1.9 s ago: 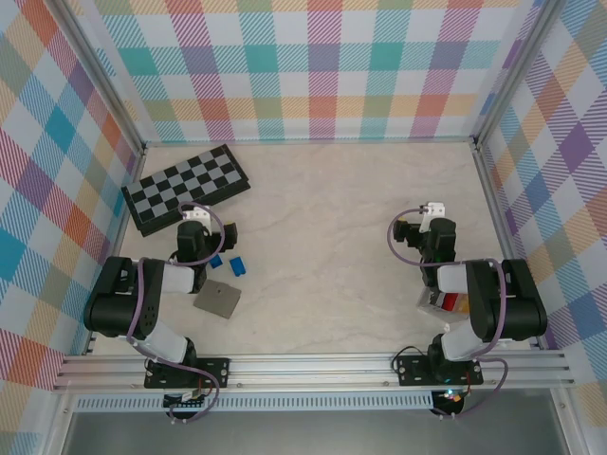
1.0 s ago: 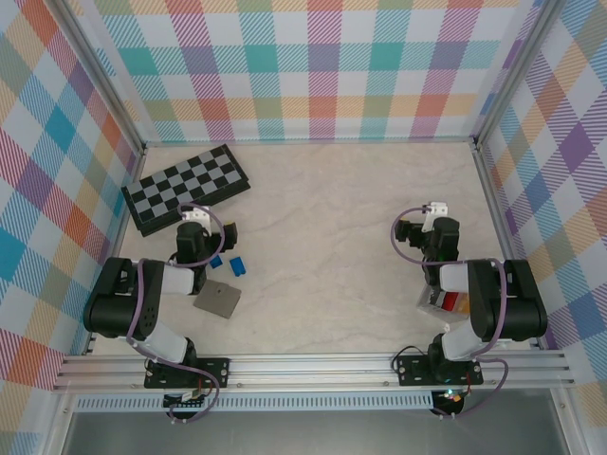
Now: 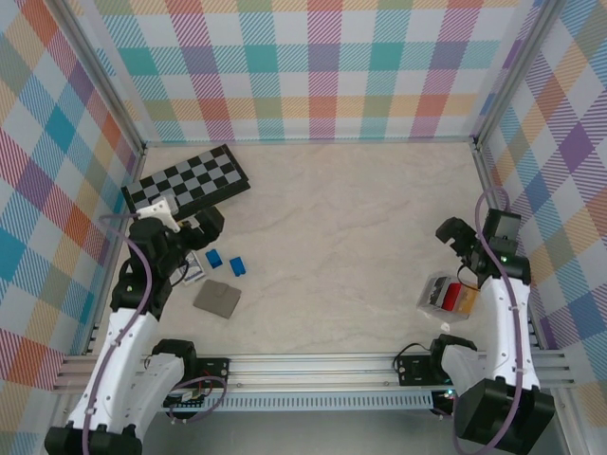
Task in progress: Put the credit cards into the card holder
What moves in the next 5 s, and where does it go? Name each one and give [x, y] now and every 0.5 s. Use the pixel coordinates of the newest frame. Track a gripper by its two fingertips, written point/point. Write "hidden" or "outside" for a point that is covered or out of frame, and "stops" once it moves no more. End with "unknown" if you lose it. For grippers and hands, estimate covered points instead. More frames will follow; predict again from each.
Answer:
grey card holder wallet: [217, 299] [217, 299] [226, 302] [269, 299] [321, 285] [332, 281] stops
robot's left gripper: [190, 223]/[216, 210] [211, 286]/[231, 266] [220, 302]/[240, 282] [260, 309]/[280, 300] [330, 281]/[350, 278] [301, 271]/[321, 264] [306, 277]/[322, 269] [315, 279]/[326, 273] [322, 274]/[323, 273] stops
robot's right gripper: [446, 231]/[472, 255] [368, 235]/[387, 246] [361, 258]/[379, 268] [361, 259]/[378, 269] [368, 270]/[380, 277] [349, 270]/[353, 272] [344, 282]/[347, 284] [345, 285]/[348, 287] [348, 281]/[354, 283] [333, 273]/[346, 274] [339, 277]/[344, 277]

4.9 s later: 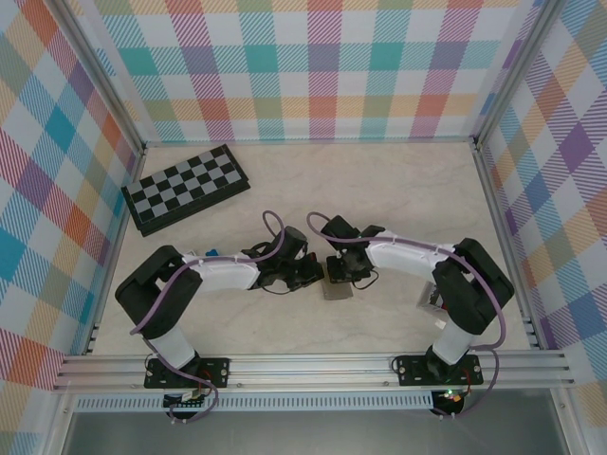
grey card holder wallet: [337, 281] [331, 283] [327, 285] [323, 286] stops
clear plastic box of cards: [446, 297] [446, 297] [446, 297] [446, 297] [446, 297] [440, 291] [413, 280] [397, 275] [389, 271] [377, 253] [366, 243]
black credit card: [435, 291] [435, 291] [435, 291] [435, 291] [435, 291] [428, 286] [400, 278] [384, 275] [377, 268] [365, 251] [353, 245]
robot's left gripper: [322, 275]/[322, 275] [318, 276]/[318, 276] [314, 279]/[315, 279] [301, 283]/[314, 281] [293, 270]/[313, 268] [294, 264]/[315, 262] [301, 265]/[321, 262] [304, 265]/[325, 262] [305, 265]/[325, 262] [305, 264]/[326, 260] [303, 262]/[323, 257]
robot's right gripper: [337, 278]/[345, 277] [357, 279]/[361, 279] [359, 284]/[366, 284] [403, 240]/[424, 250] [475, 261]/[488, 296] [460, 263]/[468, 297] [414, 248]/[426, 276] [412, 258]/[430, 286] [393, 259]/[406, 288] [375, 235]/[393, 260] [364, 214]/[384, 230]

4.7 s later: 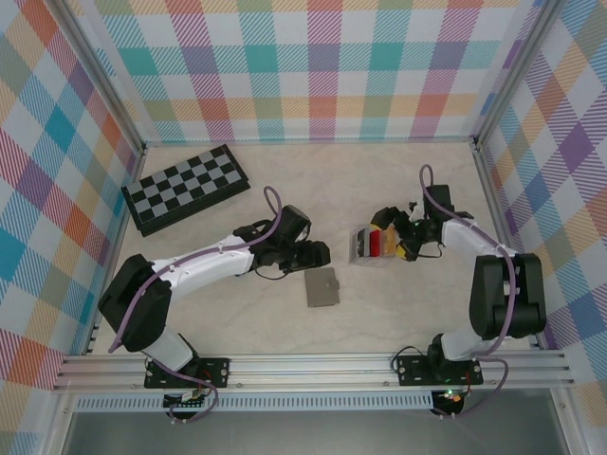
clear plastic box of cards: [373, 244] [361, 243] [349, 243] [349, 243] [349, 244] [351, 243] [353, 242] stops
black credit card: [360, 244] [349, 245] [337, 247] [337, 248] [337, 248] [337, 248] [337, 247] [337, 246] [331, 240] [341, 228] [332, 221]
robot's left gripper: [305, 264]/[325, 259] [301, 260]/[321, 255] [291, 260]/[309, 252] [272, 263]/[293, 250] [267, 264]/[288, 250] [265, 264]/[286, 250] [265, 264]/[286, 250] [265, 264]/[286, 250] [267, 265]/[287, 251] [289, 247]/[305, 234] [317, 226]/[323, 218]
robot's right gripper: [371, 226]/[391, 248] [357, 215]/[375, 229] [359, 217]/[381, 224] [331, 245]/[344, 241] [335, 248]/[346, 243] [339, 245]/[349, 239] [342, 243]/[347, 240] [343, 241]/[346, 240] [342, 239]/[342, 238] [351, 220]/[351, 220] [338, 217]/[338, 217]

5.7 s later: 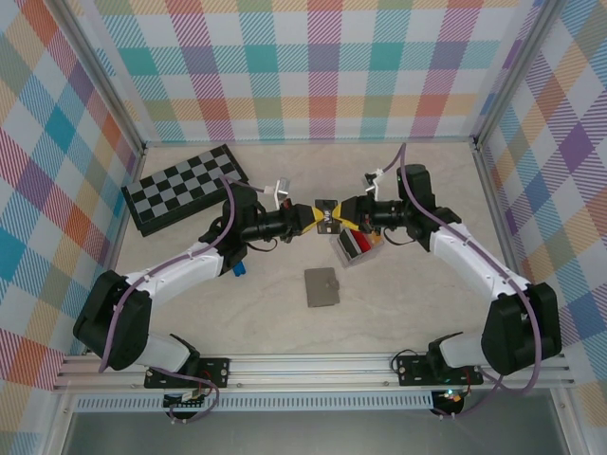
black credit card: [327, 217] [334, 221] [327, 280] [334, 282] [340, 284] [338, 279] [336, 273] [331, 270] [330, 268] [333, 268] [340, 278]
robot's left gripper: [321, 216]/[321, 216] [310, 231]/[318, 221] [279, 259]/[295, 248] [291, 275]/[307, 267] [305, 282]/[319, 277] [310, 283]/[328, 277] [311, 274]/[331, 266] [316, 276]/[331, 269] [318, 275]/[324, 272] [314, 272]/[314, 272] [296, 276]/[296, 276]
robot's right gripper: [333, 215]/[336, 218] [338, 220]/[338, 220] [328, 273]/[329, 273] [348, 276]/[348, 276] [342, 280]/[342, 280] [344, 273]/[344, 273] [340, 271]/[341, 272] [335, 268]/[335, 268] [333, 265]/[333, 265] [336, 266]/[337, 266] [347, 281]/[347, 281]

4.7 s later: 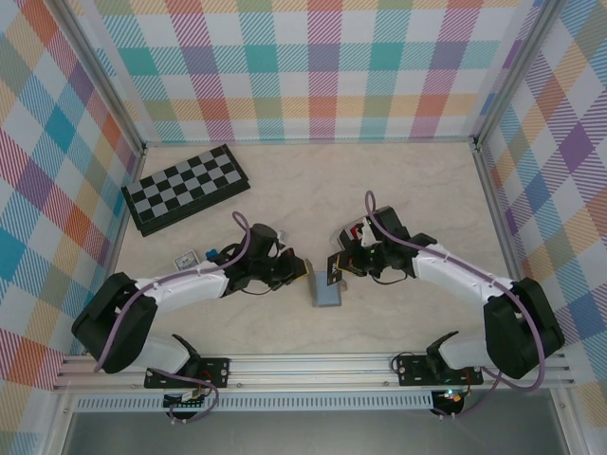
grey card holder wallet: [323, 286] [314, 292] [313, 293] [313, 293] [315, 292] [317, 292] stops
black credit card: [335, 268] [343, 284] [339, 283] [334, 281] [328, 281] [318, 280] [314, 277] [321, 280] [326, 286] [325, 290] [322, 289]
robot's left gripper: [307, 271]/[307, 271] [288, 284]/[288, 284] [285, 287]/[285, 287] [285, 286]/[285, 286] [288, 285]/[288, 285] [294, 287]/[294, 287] stops
robot's right gripper: [338, 266]/[338, 266] [346, 281]/[346, 281] [342, 274]/[343, 274] [338, 279]/[338, 279] [330, 279]/[330, 279] [321, 279]/[322, 279] [316, 276]/[317, 277] [323, 274]/[324, 275] [329, 288]/[330, 288] [327, 287]/[327, 287] [323, 288]/[324, 288]

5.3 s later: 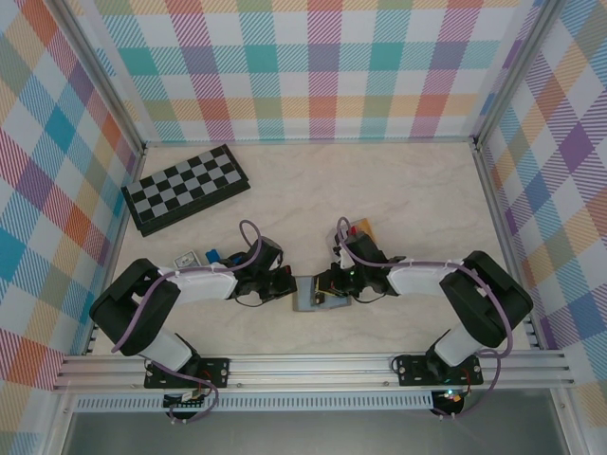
robot's right gripper: [317, 289]/[318, 289] [323, 292]/[327, 293] [329, 291]/[333, 293] [327, 291]/[327, 291] [323, 289]/[323, 289] [326, 292]/[326, 292] [324, 292]/[326, 293] [329, 291]/[331, 292] [319, 291]/[320, 292] [322, 293]/[327, 294] [314, 293]/[316, 293]

